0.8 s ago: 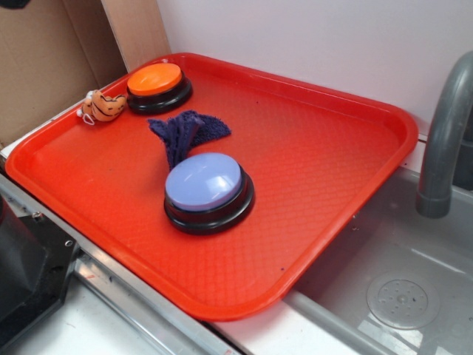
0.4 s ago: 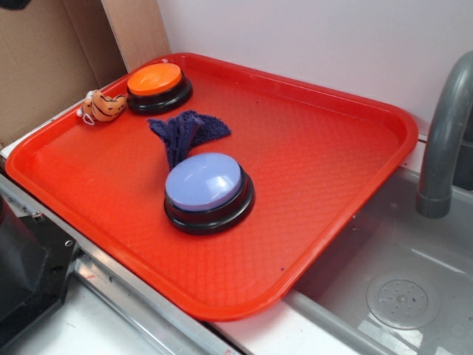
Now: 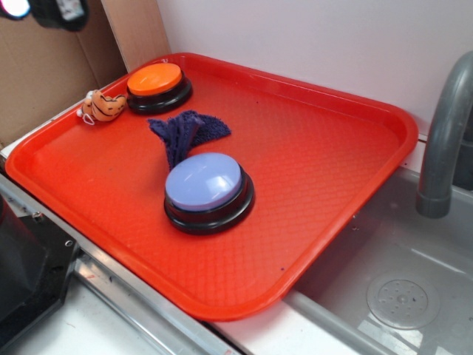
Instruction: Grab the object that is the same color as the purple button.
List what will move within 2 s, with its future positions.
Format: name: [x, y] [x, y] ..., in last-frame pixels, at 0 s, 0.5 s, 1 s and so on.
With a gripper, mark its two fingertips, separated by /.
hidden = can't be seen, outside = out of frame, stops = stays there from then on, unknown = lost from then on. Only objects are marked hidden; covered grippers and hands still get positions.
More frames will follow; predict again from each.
robot's right gripper: [23, 23]/[67, 30] [83, 64]/[144, 58] [140, 116]/[199, 103] [158, 165]/[213, 150] [159, 157]/[187, 148]

